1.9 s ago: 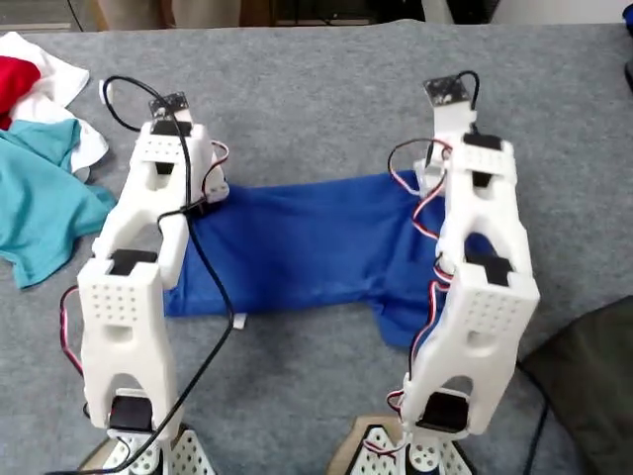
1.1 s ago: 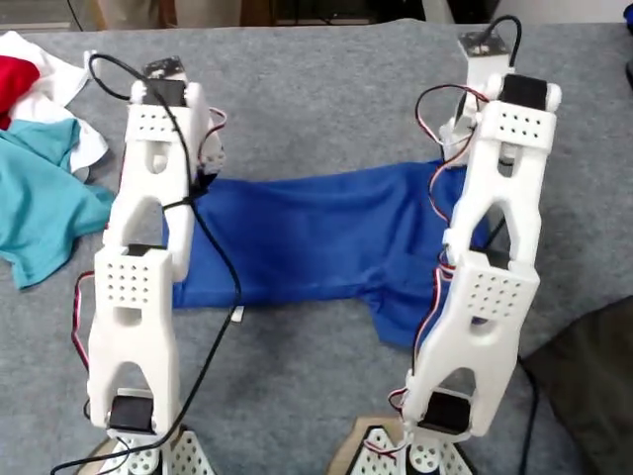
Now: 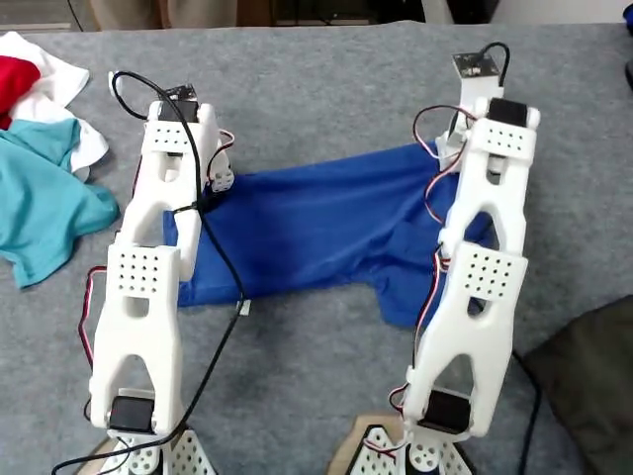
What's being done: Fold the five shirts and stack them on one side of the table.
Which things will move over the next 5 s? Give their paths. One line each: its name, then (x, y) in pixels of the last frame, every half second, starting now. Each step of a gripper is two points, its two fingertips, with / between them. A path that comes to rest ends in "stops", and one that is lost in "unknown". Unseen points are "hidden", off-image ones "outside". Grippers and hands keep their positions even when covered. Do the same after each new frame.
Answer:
left gripper: (193, 192)/(203, 192) (193, 192)/(203, 192) (191, 196)/(201, 196) (190, 197)/(200, 197) (187, 194)/(201, 194) (167, 176)/(186, 176) (169, 186)/(183, 186) stops
right gripper: (454, 151)/(463, 151) (462, 185)/(477, 182) (444, 222)/(457, 218) (431, 238)/(442, 235) (431, 238)/(442, 235) (431, 238)/(442, 235) (433, 237)/(444, 233) (430, 237)/(442, 233) (429, 237)/(441, 233) (430, 234)/(444, 229) (438, 225)/(454, 218)

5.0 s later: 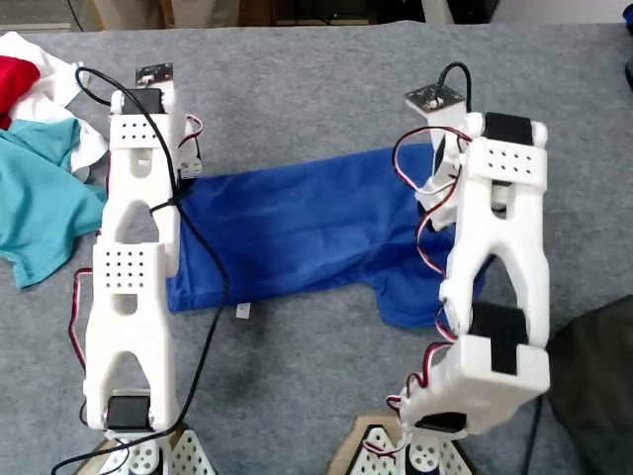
left gripper: (166, 182)/(180, 182) (149, 167)/(165, 167) (145, 158)/(161, 158) (158, 158)/(174, 158) (164, 158)/(180, 158) (164, 158)/(180, 158) (164, 158)/(180, 158) (164, 158)/(180, 158) (153, 158)/(169, 158) (145, 158)/(161, 158) (147, 160)/(163, 160)
right gripper: (438, 225)/(454, 218) (442, 241)/(458, 235) (446, 281)/(462, 275) (437, 271)/(449, 266) (431, 275)/(442, 270) (428, 296)/(441, 291) (425, 317)/(440, 312) (431, 297)/(449, 291) (447, 279)/(464, 275) (460, 289)/(476, 285) (470, 302)/(484, 298)

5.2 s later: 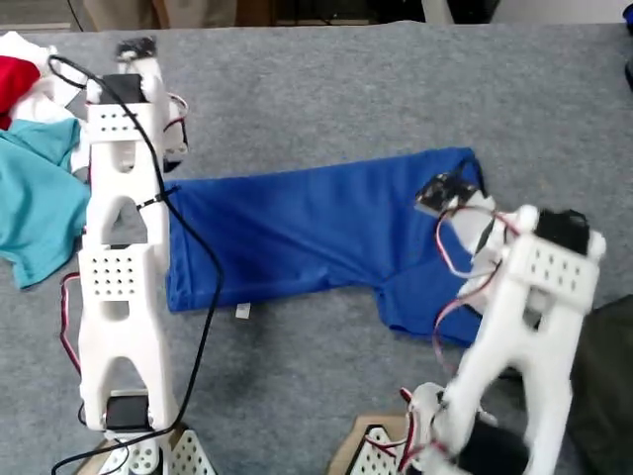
left gripper: (149, 163)/(165, 163) (145, 171)/(162, 171) (119, 181)/(136, 180) (123, 182)/(141, 181) (127, 182)/(145, 181) (128, 182)/(145, 181) (128, 182)/(145, 181) (128, 182)/(145, 181) (127, 182)/(145, 181) stops
right gripper: (473, 308)/(485, 299) (429, 333)/(436, 313) (429, 342)/(432, 317) (430, 341)/(433, 318) (431, 341)/(433, 320) (434, 336)/(437, 316) (435, 334)/(439, 314) (432, 336)/(436, 319) (431, 335)/(434, 322) (440, 317)/(443, 309) (438, 294)/(440, 286)

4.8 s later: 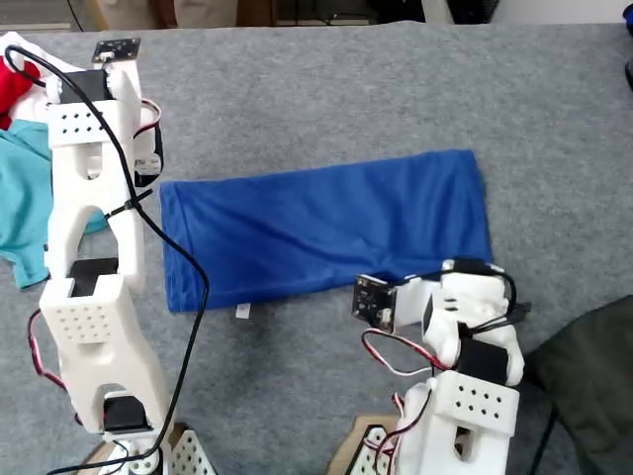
left gripper: (126, 182)/(143, 181) (122, 191)/(139, 190) (115, 197)/(133, 195) (139, 205)/(155, 204) (164, 213)/(178, 214) (169, 215)/(183, 216) (169, 216)/(183, 217) (169, 216)/(183, 217) (168, 216)/(182, 217) (163, 216)/(177, 217) (157, 217)/(171, 217)
right gripper: (435, 311)/(437, 303) (442, 268)/(444, 260) (445, 212)/(448, 201) (435, 256)/(438, 240) (425, 300)/(428, 278) (416, 315)/(418, 292) (410, 319)/(411, 300) (415, 307)/(416, 299) (432, 272)/(433, 264) (437, 241)/(438, 233) (441, 211)/(443, 201)

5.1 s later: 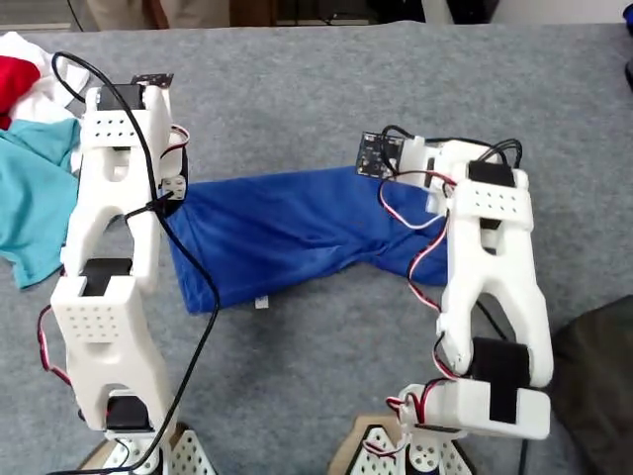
blue shirt: (329, 229) (329, 229) (329, 229) (329, 229) (329, 229) (329, 229) (329, 229) (329, 229) (329, 229) (311, 229) (283, 220)
left gripper: (156, 217)/(170, 217) (157, 218)/(171, 218) (168, 224)/(182, 225) (192, 229)/(207, 231) (197, 230)/(212, 232) (199, 247)/(218, 251) (188, 247)/(211, 248) (173, 242)/(201, 238) (173, 244)/(188, 241) (150, 233)/(159, 231) (135, 169)/(144, 166)
right gripper: (442, 205)/(444, 195) (432, 224)/(436, 210) (422, 242)/(428, 224) (411, 221)/(419, 206) (418, 208)/(428, 192) (435, 220)/(445, 205) (440, 224)/(452, 209) stops

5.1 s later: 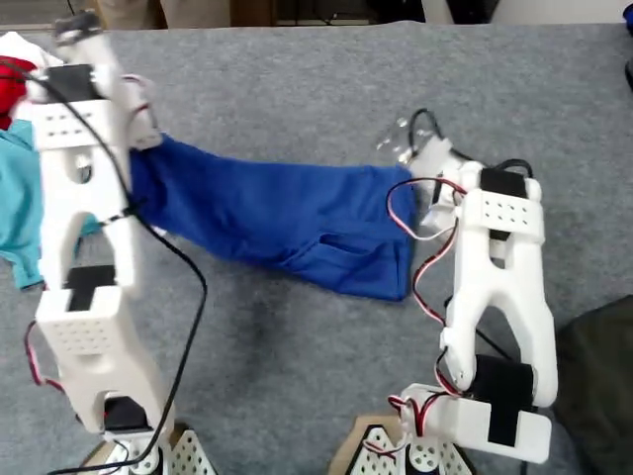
blue shirt: (277, 218) (302, 223) (328, 228) (339, 229) stops
left gripper: (133, 153)/(141, 150) (238, 183)/(247, 183) (344, 214)/(352, 216) (369, 221)/(380, 224) (340, 213)/(355, 215) (311, 204)/(330, 207) (269, 195)/(290, 192) (258, 189)/(279, 184) (277, 188)/(291, 185) (280, 188)/(290, 186) (271, 189)/(281, 187)
right gripper: (443, 223)/(456, 210) (497, 227)/(512, 221) (551, 231)/(569, 233) (544, 222)/(562, 223) (496, 203)/(514, 200) (449, 185)/(466, 176) (421, 186)/(438, 177) (409, 182)/(422, 176) (426, 174)/(440, 168) (417, 174)/(432, 168) (387, 181)/(402, 173)

